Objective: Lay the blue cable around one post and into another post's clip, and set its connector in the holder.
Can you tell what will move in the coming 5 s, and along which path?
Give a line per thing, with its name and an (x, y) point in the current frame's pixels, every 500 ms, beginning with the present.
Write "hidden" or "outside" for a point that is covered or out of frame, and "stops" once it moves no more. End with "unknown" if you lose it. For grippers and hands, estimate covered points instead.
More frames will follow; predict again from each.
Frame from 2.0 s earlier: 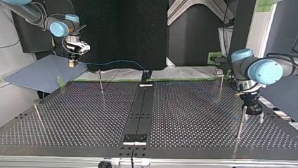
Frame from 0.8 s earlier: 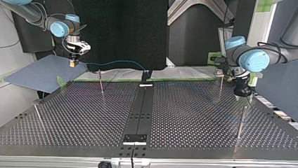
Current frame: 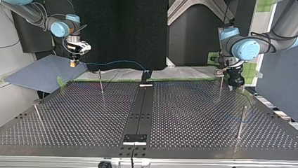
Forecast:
robot's left gripper: (237, 90) (235, 86) (231, 75) (240, 78) (260, 86) (273, 92) (283, 101) (286, 109) (279, 104) (268, 94) (260, 83)

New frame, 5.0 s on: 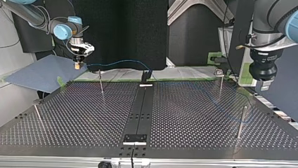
robot's left gripper: (260, 83) (258, 80) (260, 80) (260, 80) (255, 80) (230, 75) (199, 66) (188, 61) (178, 60) (162, 59) (142, 61)

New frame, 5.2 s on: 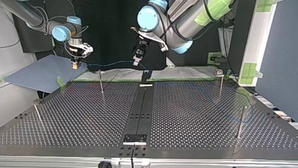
robot's left gripper: (135, 61) (116, 59) (102, 51) (119, 52) (128, 54) (132, 53) (138, 48) (142, 45) (137, 48) (135, 50) (135, 53)

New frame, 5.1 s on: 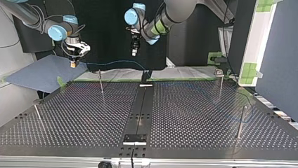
blue cable with connector: (179, 84) (179, 84) (179, 84) (179, 84) (179, 84) (179, 84) (179, 84) (179, 84) (178, 84) (175, 84) (172, 84)
robot's left gripper: (134, 53) (132, 56) (133, 60) (133, 63) (134, 63) (134, 63) (133, 63) (132, 63) (131, 64) (124, 62) (119, 61)

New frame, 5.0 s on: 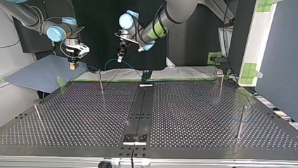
blue cable with connector: (172, 84) (170, 84) (168, 84) (168, 84) (168, 84) (167, 84) (165, 84) (163, 84) stops
robot's left gripper: (119, 61) (115, 59) (113, 59) (114, 59) (113, 60) (113, 60) (110, 60) (110, 61) (108, 63) stops
robot's right gripper: (74, 66) (71, 68) (70, 69) (69, 70) (72, 69) (73, 68) (71, 66) (66, 67) (65, 68) (66, 70) (70, 69)

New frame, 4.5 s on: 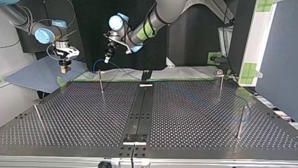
robot's left gripper: (106, 62) (108, 62) (112, 65) (115, 65) (113, 68) (109, 72) (107, 67) (109, 62) (114, 63) (115, 64) (118, 66)
robot's right gripper: (66, 70) (70, 69) (71, 66) (72, 66) (71, 68) (71, 68) (71, 68) (71, 68) (71, 68) (71, 67) (65, 65)

